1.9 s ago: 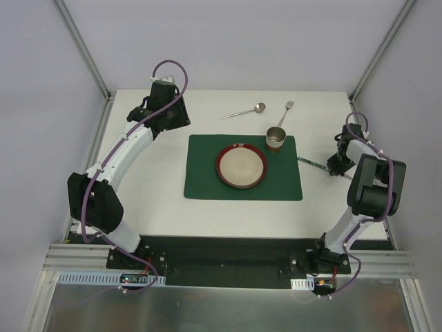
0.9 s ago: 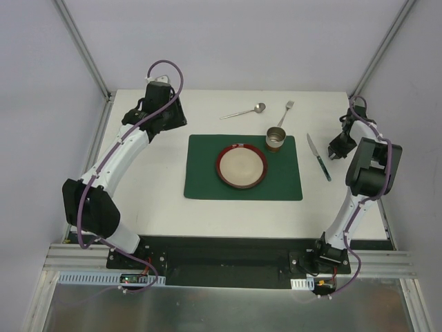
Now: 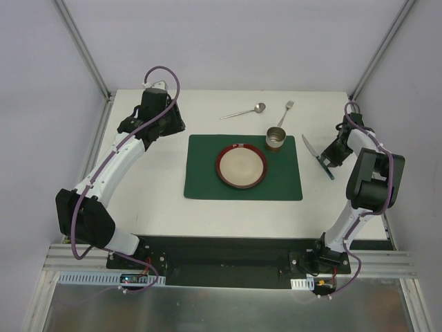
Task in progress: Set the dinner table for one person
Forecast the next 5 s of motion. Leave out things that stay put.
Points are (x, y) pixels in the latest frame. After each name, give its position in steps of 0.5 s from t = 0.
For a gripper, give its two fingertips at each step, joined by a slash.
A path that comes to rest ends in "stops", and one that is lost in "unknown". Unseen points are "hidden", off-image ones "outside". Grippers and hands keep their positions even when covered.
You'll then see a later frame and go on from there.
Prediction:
knife with green handle: (318, 157) (319, 156) (320, 155) (319, 155) (318, 156) (320, 156) (321, 157) (322, 156) (320, 157) (306, 160) (298, 162)
robot's left gripper: (176, 127)/(184, 125) (176, 126)/(184, 124) (178, 129)/(186, 127) (180, 127)/(188, 125) (180, 127)/(189, 125) (181, 128)/(189, 126) (181, 130)/(190, 128) (181, 135)/(190, 133) (181, 135)/(190, 134) (182, 140)/(190, 138) (181, 140)/(189, 138)
robot's right gripper: (324, 163)/(327, 166) (324, 160)/(327, 163) (329, 159)/(332, 162) (330, 161)/(333, 164) (323, 158)/(334, 167) (312, 159)/(322, 165) (313, 160)/(318, 164) (317, 162)/(320, 164) (318, 164)/(318, 164) (306, 170)/(307, 170) (295, 179)/(296, 179)

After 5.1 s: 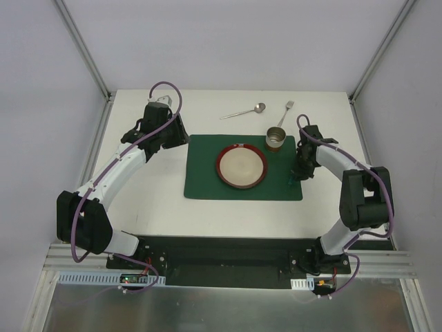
knife with green handle: (298, 162) (297, 163) (297, 163) (296, 163) (293, 165) (282, 175) stops
robot's right gripper: (294, 178)/(296, 179) (292, 172)/(295, 173) (292, 173)/(296, 174) (295, 174)/(295, 174) (291, 173)/(291, 173) (281, 185)/(281, 185) (280, 185)/(280, 185) (280, 185)/(280, 185) (280, 185)/(280, 185) (280, 184)/(280, 184) (277, 183)/(281, 184)

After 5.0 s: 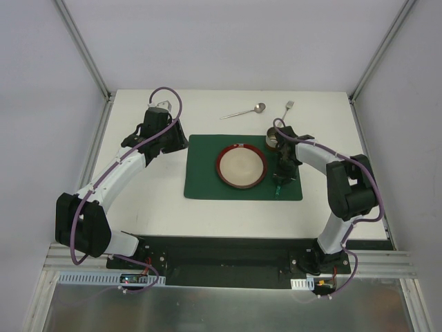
robot's left gripper: (180, 145)/(188, 143) (180, 145)/(188, 143) (186, 129)/(194, 129) (203, 93)/(211, 96) (221, 106)/(228, 108) (226, 111)/(234, 111) (231, 118)/(237, 113) (231, 116)/(235, 109) (230, 112)/(234, 105) (226, 115)/(230, 108) (225, 106)/(230, 100)
robot's right gripper: (277, 183)/(281, 184) (276, 178)/(282, 179) (287, 154)/(294, 157) (288, 154)/(294, 157) (290, 152)/(295, 155) (296, 152)/(301, 156) (301, 149)/(306, 153) (305, 149)/(309, 153) (301, 119)/(306, 124) (269, 94)/(273, 99) (267, 100)/(271, 105)

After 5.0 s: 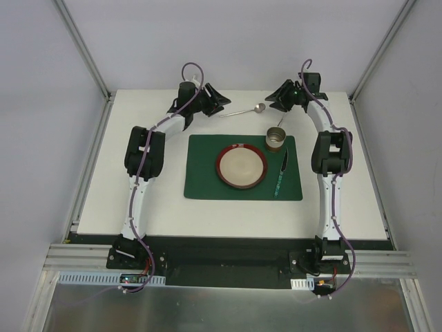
long metal spoon: (247, 111) (247, 111) (247, 111) (247, 111) (248, 110) (249, 107) (254, 107) (264, 97) (292, 82) (302, 121) (289, 175)
robot's left gripper: (225, 106)/(230, 101) (224, 102)/(230, 96) (223, 105)/(228, 100) (223, 108)/(229, 103) (223, 110)/(229, 106) (223, 112)/(229, 108) (226, 118)/(232, 114) (229, 124)/(235, 121) (226, 137)/(233, 134) (219, 123)/(227, 122) (211, 125)/(219, 125)
robot's right gripper: (267, 100)/(271, 105) (265, 110)/(268, 115) (263, 108)/(266, 113) (264, 109)/(265, 112) (264, 110)/(264, 110) (264, 110)/(264, 110) (270, 110)/(270, 110) (280, 102)/(280, 102) (312, 82)/(312, 82) (322, 124)/(322, 124) (312, 180)/(312, 180)

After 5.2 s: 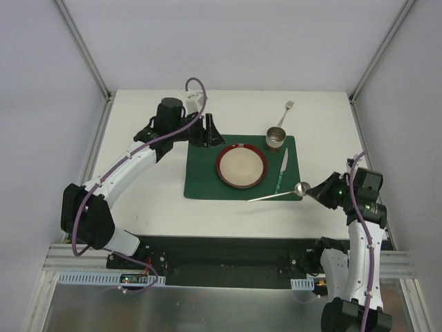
long metal spoon: (285, 194) (280, 206) (280, 205) (280, 204) (280, 204) (278, 200) (281, 191) (287, 181) (290, 174) (290, 169) (289, 164)
robot's left gripper: (218, 140)/(226, 141) (245, 189)/(252, 195) (255, 211)/(260, 218) (256, 218)/(261, 224) (258, 219)/(258, 219) (257, 215)/(257, 216) (260, 207)/(260, 207) (266, 198)/(266, 199) (272, 191)/(272, 191) (273, 187)/(273, 187) (274, 186)/(274, 186)
robot's right gripper: (307, 192)/(307, 192) (303, 204)/(303, 204) (302, 203)/(302, 203) (302, 201)/(302, 201) (301, 201)/(301, 201) (300, 197)/(300, 197) (295, 192)/(298, 195) (285, 188)/(288, 190) (277, 181)/(280, 183) (282, 170)/(285, 173) (281, 170)/(284, 172)

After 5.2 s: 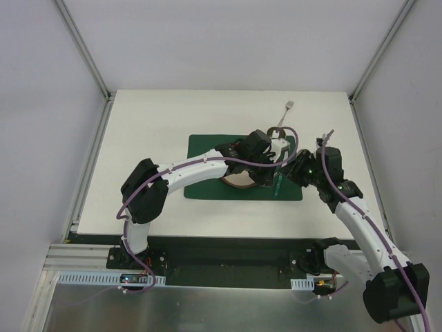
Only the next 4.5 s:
long metal spoon: (289, 162) (289, 160) (287, 161) (288, 170) (282, 172) (274, 168) (272, 167) (271, 170) stops
robot's left gripper: (273, 185)/(273, 185) (272, 185)/(272, 185) (271, 182)/(276, 187) (255, 137)/(272, 154) (213, 108)/(237, 125) (208, 121)/(231, 135) (204, 121)/(227, 134) (201, 123)/(224, 135) stops
robot's right gripper: (279, 170)/(282, 172) (278, 168)/(278, 168) (279, 170)/(279, 170) (283, 178)/(283, 178) (278, 186)/(278, 186) (271, 176)/(271, 176) (270, 175)/(270, 175) (269, 178)/(269, 178) stops

